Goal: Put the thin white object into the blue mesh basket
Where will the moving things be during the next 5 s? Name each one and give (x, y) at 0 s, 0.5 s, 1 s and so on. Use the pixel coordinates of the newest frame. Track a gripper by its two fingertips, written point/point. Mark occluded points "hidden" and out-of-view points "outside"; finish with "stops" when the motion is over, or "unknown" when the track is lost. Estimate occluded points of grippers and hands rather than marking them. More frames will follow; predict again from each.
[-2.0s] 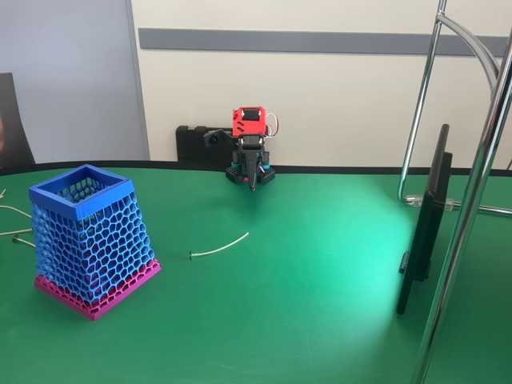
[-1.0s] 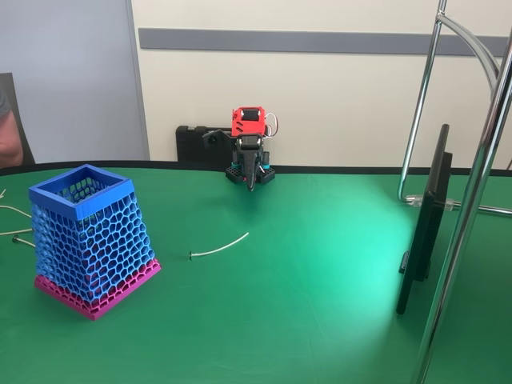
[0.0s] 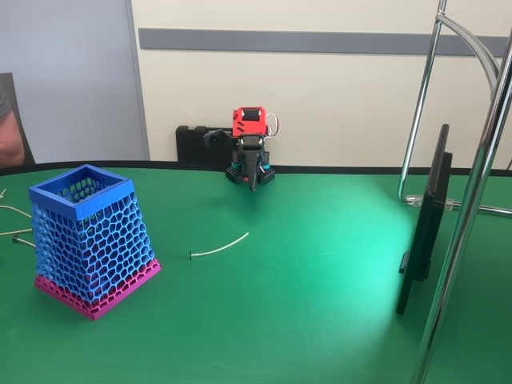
gripper: (252, 193)/(252, 193) (252, 193)/(252, 193) (245, 188)/(245, 188) (230, 188)/(230, 188) (209, 201)/(209, 201) (198, 221)/(198, 221) (190, 230)/(194, 233) (197, 245)/(203, 249) (194, 252)/(199, 255) (193, 255)/(198, 258) (191, 256)/(195, 259)

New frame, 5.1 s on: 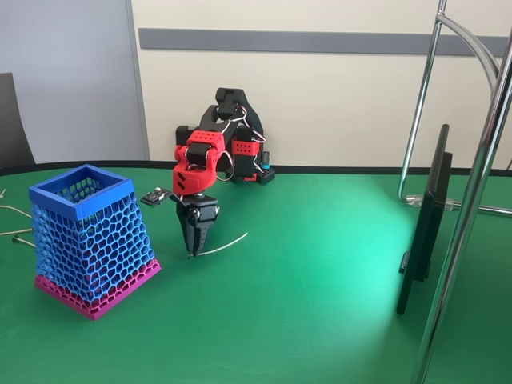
thin white candle wick: (218, 249) (216, 246) (213, 243) (198, 223) (166, 178) (134, 133) (109, 120) (97, 157) (103, 176) (96, 186) (96, 186)
gripper: (191, 256)/(195, 259) (190, 256)/(192, 257) (190, 255)/(192, 256) (197, 245)/(199, 245) (163, 189)/(164, 189) (120, 103)/(122, 104) (88, 84)/(90, 85) (81, 130)/(82, 130) (111, 152)/(115, 152) (129, 143)/(135, 143) (157, 127)/(161, 126)

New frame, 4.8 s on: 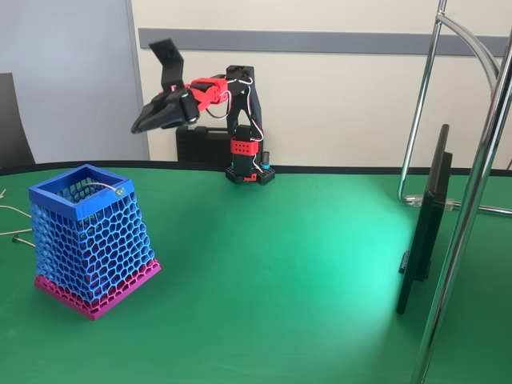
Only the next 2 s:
gripper: (131, 132)/(136, 130) (204, 128)/(204, 128) (232, 142)/(233, 142) (240, 176)/(240, 176) (243, 187)/(243, 187)

